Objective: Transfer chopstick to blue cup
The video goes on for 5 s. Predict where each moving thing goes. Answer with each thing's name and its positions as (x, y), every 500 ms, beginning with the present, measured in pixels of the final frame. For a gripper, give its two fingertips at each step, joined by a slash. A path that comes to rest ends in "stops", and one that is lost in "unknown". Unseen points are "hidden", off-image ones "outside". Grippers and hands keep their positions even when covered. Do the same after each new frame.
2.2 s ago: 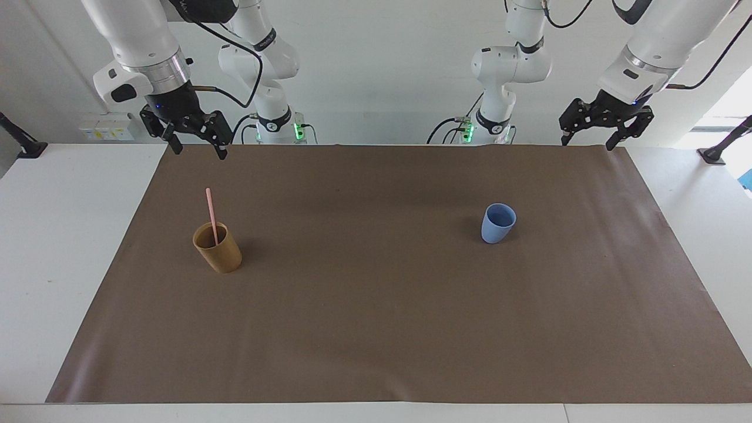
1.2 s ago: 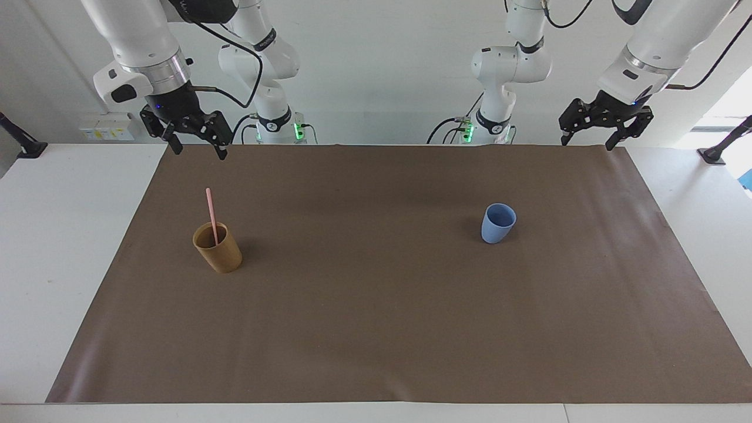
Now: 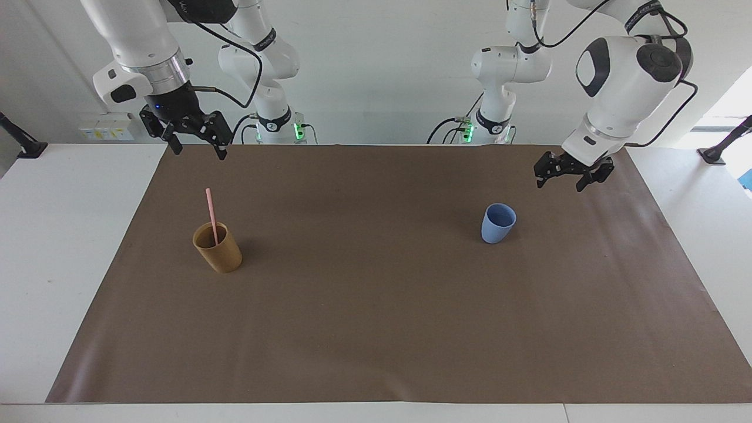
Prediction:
blue cup: (497, 223) (497, 223) (497, 223) (500, 226) (469, 221) (424, 211) (395, 208) (378, 213) (374, 217) stops
robot's left gripper: (531, 197)/(566, 200) (508, 216)/(540, 218) (505, 224)/(528, 225) (515, 228)/(516, 228) (496, 222)/(498, 222) (426, 208)/(427, 208) (398, 209)/(400, 209) (388, 211)/(389, 211) (387, 215)/(389, 215) (383, 215)/(387, 215) (376, 216)/(397, 214)
robot's right gripper: (181, 151)/(222, 157) (180, 151)/(222, 157) (178, 152)/(220, 157) (175, 157)/(217, 162) (177, 159)/(218, 164) (174, 161)/(215, 166) (175, 174)/(214, 179) (176, 189)/(213, 192) (187, 195)/(221, 199) (188, 197)/(221, 199) (196, 200)/(217, 201)

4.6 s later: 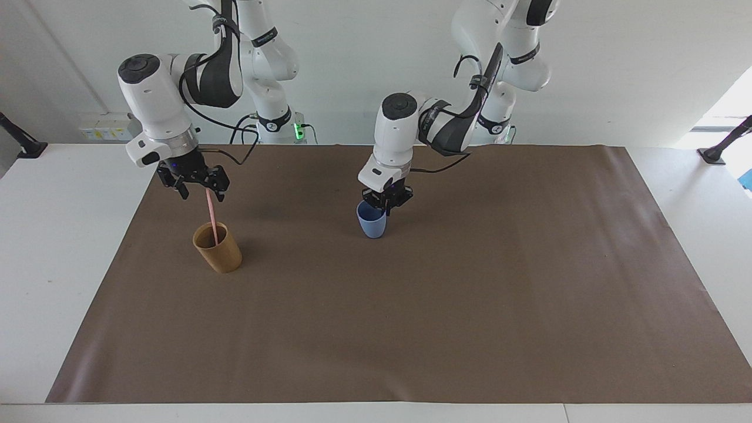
pink chopstick: (214, 226) (213, 227) (211, 227) (206, 227) (201, 215) (208, 199) (257, 184) (333, 173) (360, 172) (370, 180) (373, 188)
robot's left gripper: (383, 215)/(387, 215) (376, 216)/(400, 214) (410, 220)/(443, 216) (494, 204)/(530, 202) (547, 194)/(584, 194) (575, 191)/(613, 191) (585, 163)/(627, 164) (588, 145)/(631, 147) stops
robot's right gripper: (189, 197)/(221, 199) (199, 201)/(215, 202) (207, 202)/(210, 202) (202, 200)/(205, 200) (194, 176)/(197, 176) (210, 155)/(213, 156) (292, 144)/(294, 145) (349, 134)/(352, 136) (363, 144)/(365, 146) (373, 154)/(376, 155) (373, 160)/(376, 162)

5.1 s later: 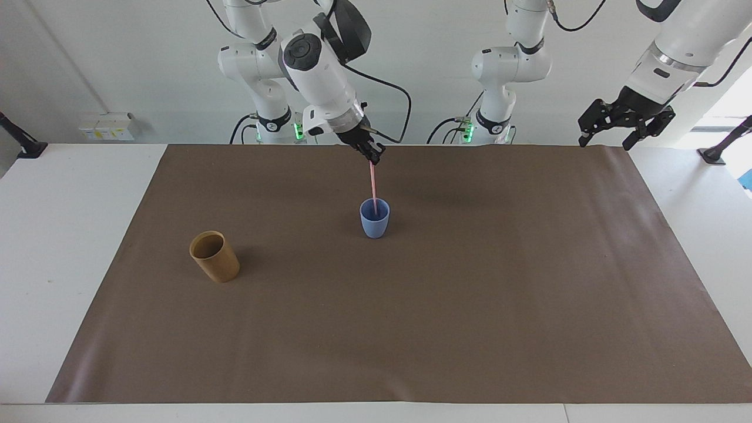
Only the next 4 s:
robot's right gripper: (373, 161)/(378, 163) (362, 160)/(383, 167) (328, 157)/(360, 163) (281, 157)/(318, 157) (267, 154)/(307, 155) (229, 148)/(274, 152) (209, 151)/(254, 153) (199, 152)/(242, 154) (197, 151)/(239, 153)

